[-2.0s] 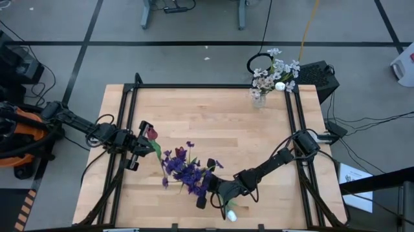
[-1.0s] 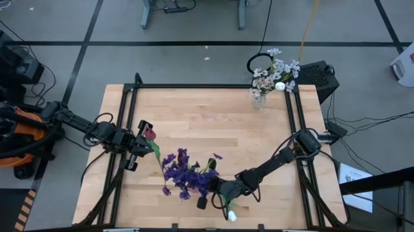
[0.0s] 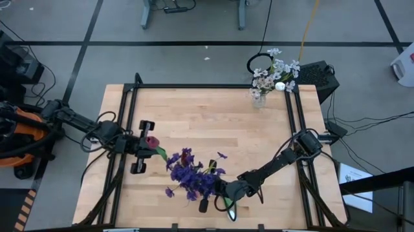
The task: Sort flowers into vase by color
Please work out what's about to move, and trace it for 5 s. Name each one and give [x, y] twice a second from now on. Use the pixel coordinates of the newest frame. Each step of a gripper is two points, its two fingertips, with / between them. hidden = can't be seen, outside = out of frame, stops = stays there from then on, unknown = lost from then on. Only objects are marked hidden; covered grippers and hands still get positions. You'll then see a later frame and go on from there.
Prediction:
red tulip: [161, 153] [161, 156] [162, 158] [164, 161] [169, 169] [173, 177] [177, 180] [177, 182] [174, 189] [175, 194] [177, 191]
purple flower bunch: [193, 176] [193, 175] [194, 174] [194, 173] [195, 173] [195, 173] [197, 175] [197, 179] [194, 184] [191, 190] [191, 193]
robot's left gripper: [160, 153]/[160, 153] [162, 158]/[162, 158] [163, 160]/[163, 160] [167, 163]/[167, 163] [169, 167]/[169, 167] [174, 176]/[174, 176] [177, 179]/[177, 179] [177, 182]/[177, 182] [173, 188]/[173, 188] [172, 192]/[172, 192] [175, 193]/[175, 193]
robot's right gripper: [185, 180]/[186, 179] [185, 180]/[186, 179] [187, 179]/[187, 178] [187, 179]/[187, 178] [187, 179]/[187, 178] [187, 179]/[187, 178] [187, 187]/[188, 182] [188, 193]/[190, 183] [187, 196]/[188, 186] [189, 200]/[190, 190] [194, 209]/[195, 199]

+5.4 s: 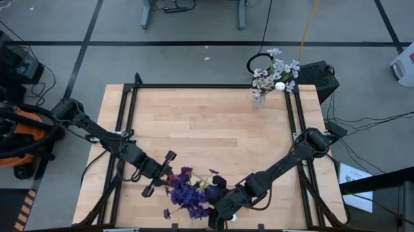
white tulip: [226, 205] [227, 203] [230, 199] [233, 191] [241, 182] [239, 157] [236, 148] stops
robot's left gripper: [180, 186]/[179, 189] [177, 179]/[172, 186] [160, 156]/[158, 162] [158, 152]/[157, 156] [160, 147]/[159, 152] [163, 124]/[165, 129] [170, 124]/[172, 128] [181, 118]/[183, 122] [203, 120]/[206, 123] [220, 130]/[222, 133] [209, 131]/[211, 134]
robot's right gripper: [201, 211]/[202, 201] [212, 209]/[215, 201] [224, 204]/[230, 201] [224, 209]/[227, 206] [253, 188]/[253, 188] [248, 150]/[248, 150] [249, 142]/[248, 141] [242, 137]/[242, 132] [258, 142]/[260, 138] [264, 149]/[268, 147] [247, 149]/[250, 150]

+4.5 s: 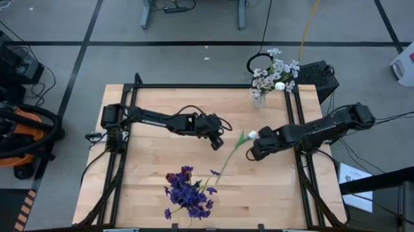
white tulip: [238, 146] [238, 146] [238, 145] [238, 145] [237, 147] [246, 152] [253, 121] [255, 113] [257, 106] [261, 97] [273, 88]
robot's left gripper: [220, 130]/[222, 133] [209, 131]/[211, 134] [187, 131]/[188, 134] [180, 133]/[180, 136] [178, 137]/[178, 141] [179, 136]/[178, 140] [184, 126]/[184, 130] [176, 128]/[177, 132] [165, 131]/[165, 135] [160, 134]/[159, 138] [161, 133]/[160, 138]
robot's right gripper: [264, 149]/[268, 147] [247, 149]/[250, 150] [235, 152]/[236, 152] [232, 153]/[237, 155] [240, 160]/[241, 160] [247, 164]/[247, 164] [252, 127]/[252, 127] [256, 118]/[256, 118] [255, 118]/[255, 118] [255, 113]/[255, 113] [263, 100]/[263, 100]

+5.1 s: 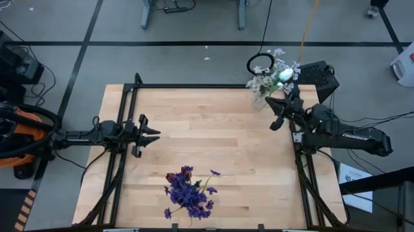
white tulip: [276, 87] [270, 92] [268, 86] [271, 83] [269, 82] [267, 85] [265, 88] stops
robot's right gripper: [264, 98]/[264, 98] [263, 98]/[263, 98] [259, 94]/[259, 94] [264, 86]/[264, 86] [263, 87]/[263, 87] [258, 92]/[258, 92] [259, 95]/[259, 95] [259, 98]/[260, 96] [258, 98]/[262, 95] [260, 97]/[264, 93] [261, 97]/[264, 93]

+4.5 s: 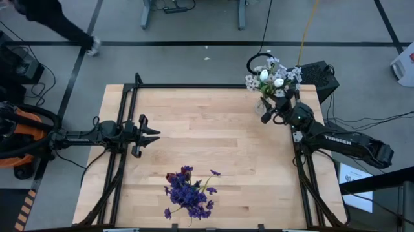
robot's right gripper: [260, 97]/[264, 93] [261, 97]/[264, 93] [255, 109]/[256, 107] [251, 125]/[251, 125] [250, 133]/[250, 133] [253, 133]/[253, 133] [258, 130]/[258, 130] [258, 132]/[258, 132] [258, 132]/[258, 132] [258, 135]/[258, 135] [258, 138]/[258, 138]

